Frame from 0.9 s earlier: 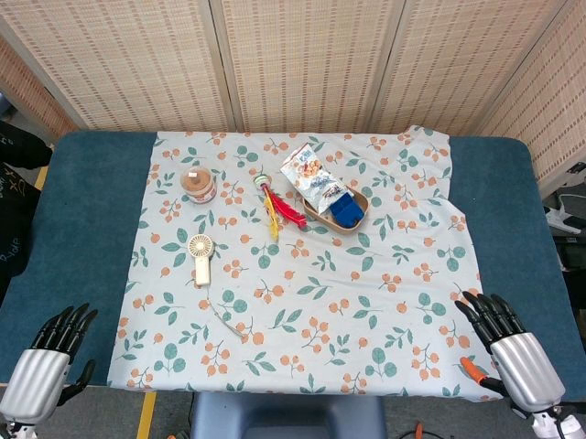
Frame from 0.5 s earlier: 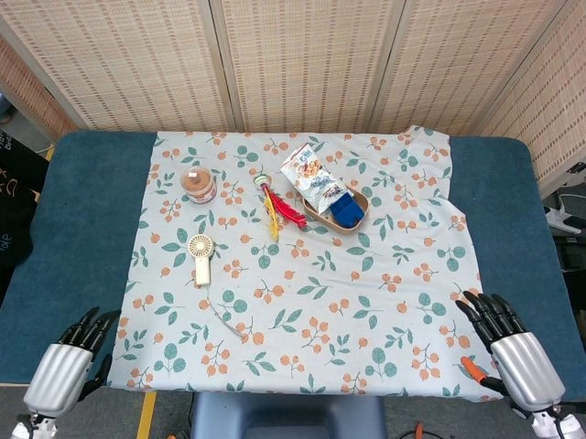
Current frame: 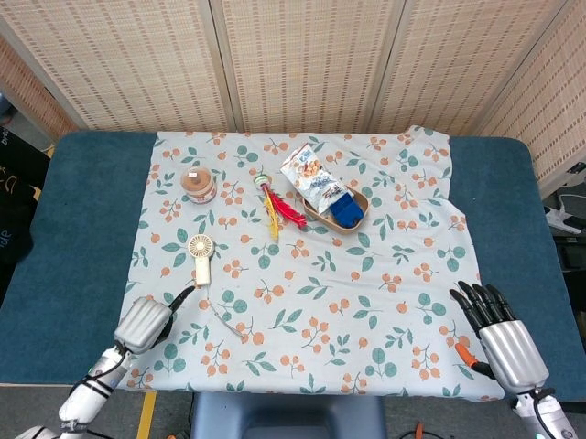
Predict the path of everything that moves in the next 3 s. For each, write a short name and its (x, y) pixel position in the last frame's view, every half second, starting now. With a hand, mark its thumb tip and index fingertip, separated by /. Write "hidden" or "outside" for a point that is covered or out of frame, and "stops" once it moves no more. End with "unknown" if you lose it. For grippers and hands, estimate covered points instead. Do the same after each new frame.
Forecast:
left robot hand: (170, 322)/(193, 287) (178, 292)/(198, 261) (180, 289)/(199, 259) (181, 289)/(201, 260) (179, 291)/(200, 259) (179, 292)/(200, 261) (135, 326)/(154, 284)
right robot hand: (457, 345)/(451, 291) (462, 336)/(458, 281) (464, 335)/(460, 280) (465, 333)/(461, 279) (465, 333)/(462, 278) (466, 333)/(463, 278) (469, 339)/(467, 284)

